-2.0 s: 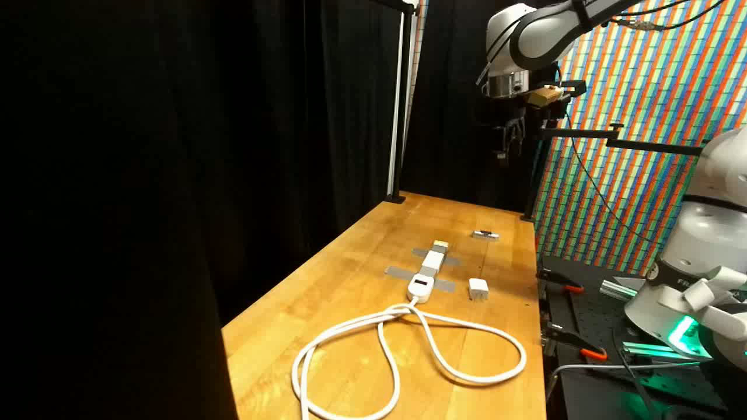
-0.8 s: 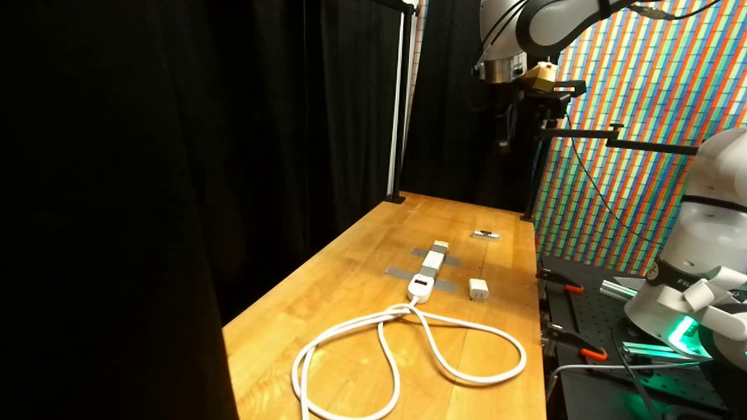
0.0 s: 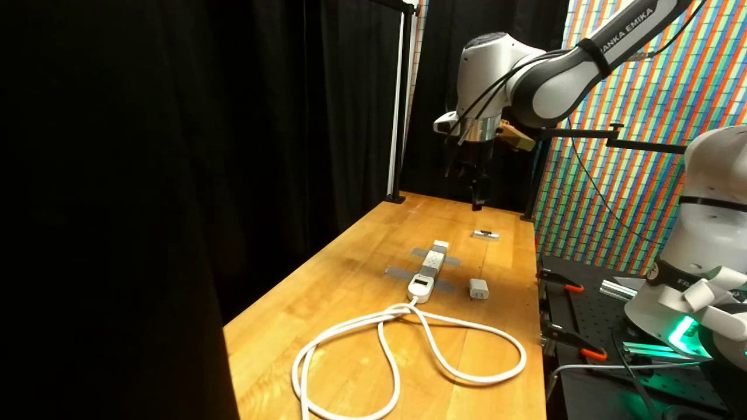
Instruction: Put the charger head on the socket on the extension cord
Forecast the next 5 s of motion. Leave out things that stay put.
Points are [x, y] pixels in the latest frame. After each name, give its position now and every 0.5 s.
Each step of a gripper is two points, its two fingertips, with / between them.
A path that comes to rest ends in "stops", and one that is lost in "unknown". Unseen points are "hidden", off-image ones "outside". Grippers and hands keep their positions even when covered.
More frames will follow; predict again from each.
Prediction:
white charger head: [479, 288] [479, 288] [479, 288] [479, 288] [478, 288] [475, 288] [473, 287] [472, 287] [471, 287] [465, 266] [455, 221]
gripper: [462, 189]/[476, 208] [460, 228]/[486, 242] [465, 254]/[500, 261] [451, 260]/[486, 266] [454, 273]/[489, 277] [457, 284]/[489, 288] [462, 288]/[480, 291] [454, 280]/[489, 285] [460, 282]/[479, 285] [459, 269]/[475, 273] [451, 212]/[465, 217]

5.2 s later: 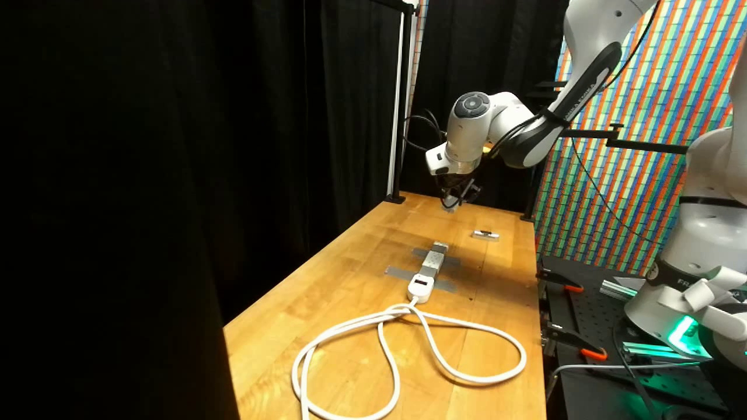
gripper: [446, 196]/[459, 203] [436, 176]/[449, 184] [431, 162]/[444, 171] [435, 160]/[448, 169] [440, 163]/[453, 171] [432, 184]/[447, 189] [429, 206]/[444, 210] [427, 223]/[443, 227] [430, 230]/[445, 234] [430, 234]/[445, 238] [428, 236]/[444, 241]

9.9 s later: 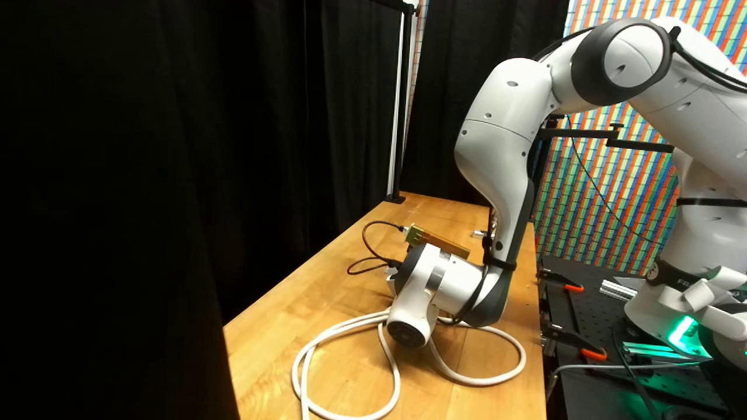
gripper: [431, 237]/[446, 244] [432, 236]/[447, 242] [432, 236]/[447, 242] [432, 237]/[447, 244] [415, 244]/[429, 252] [402, 236]/[415, 244] [386, 220]/[398, 229] [386, 219]/[401, 226] [401, 220]/[417, 224] [417, 235]/[433, 239] [423, 238]/[439, 243]

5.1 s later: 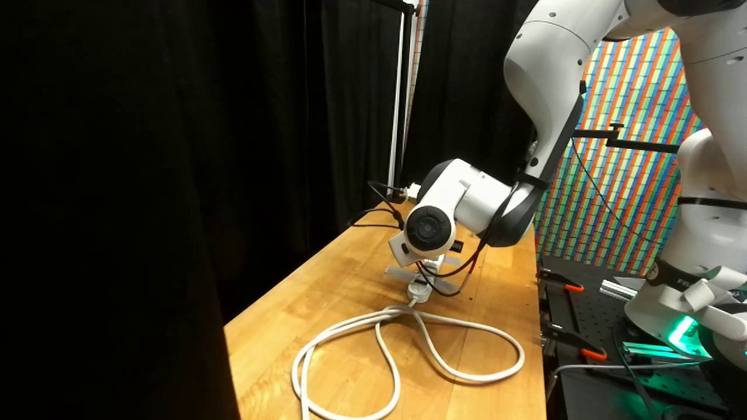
gripper: [424, 238]/[440, 243] [427, 239]/[443, 244] [427, 237]/[443, 243] [428, 236]/[443, 241] [428, 235]/[443, 241] [427, 239]/[442, 245] [427, 241]/[442, 248] [421, 237]/[447, 249] [411, 202]/[439, 220] [396, 211]/[423, 232] [408, 238]/[440, 253]

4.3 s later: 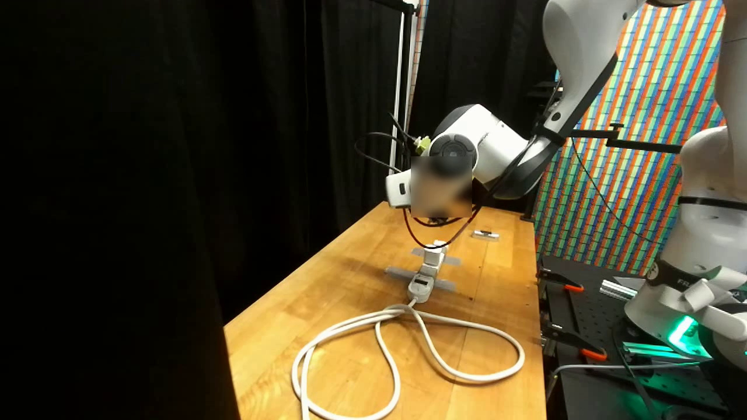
gripper: [401, 199]/[428, 219] [400, 228]/[428, 246] [418, 242]/[455, 250] [422, 234]/[459, 238] [426, 261]/[447, 260] [443, 262]/[444, 261] [442, 244]/[445, 243] [438, 241]/[441, 240] [433, 246]/[436, 245] [431, 251]/[434, 251] [431, 251]/[434, 251]

